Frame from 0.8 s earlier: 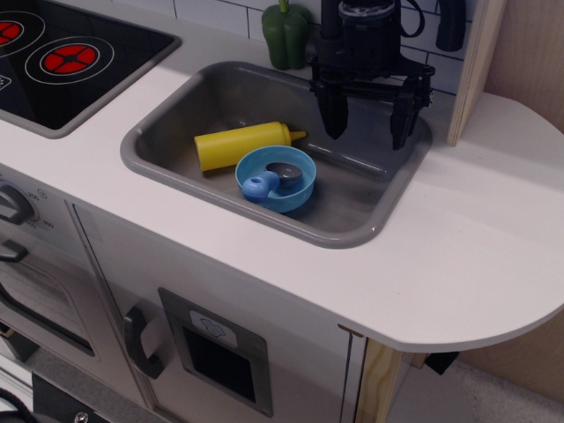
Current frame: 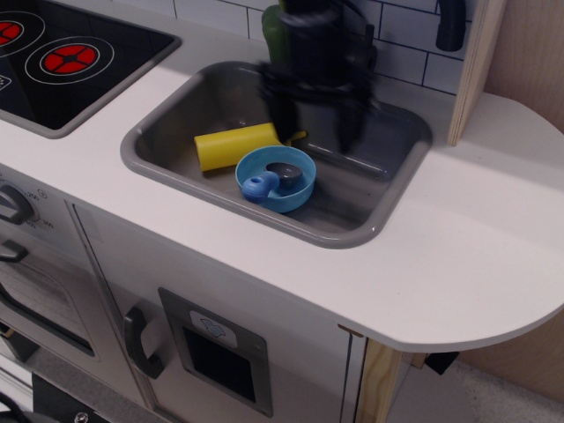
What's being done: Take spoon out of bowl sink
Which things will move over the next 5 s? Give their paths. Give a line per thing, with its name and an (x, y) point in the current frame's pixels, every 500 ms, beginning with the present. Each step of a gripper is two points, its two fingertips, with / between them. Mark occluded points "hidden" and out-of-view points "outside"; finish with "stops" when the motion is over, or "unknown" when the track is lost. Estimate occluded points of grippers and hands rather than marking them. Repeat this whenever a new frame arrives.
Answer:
gray spoon with blue handle: (271, 182) (271, 182) (271, 182) (271, 182) (271, 182) (272, 181) (271, 178) (276, 156) (309, 151) (344, 180) (350, 199)
black robot gripper: (285, 142)/(345, 152) (235, 157)/(292, 171) (226, 172)/(283, 189) (224, 180)/(282, 196) (226, 188)/(284, 205) (237, 192)/(282, 205) (245, 189)/(277, 197) (251, 167)/(283, 171) (286, 160)/(319, 164) (321, 191)/(354, 197) (328, 208)/(363, 215)

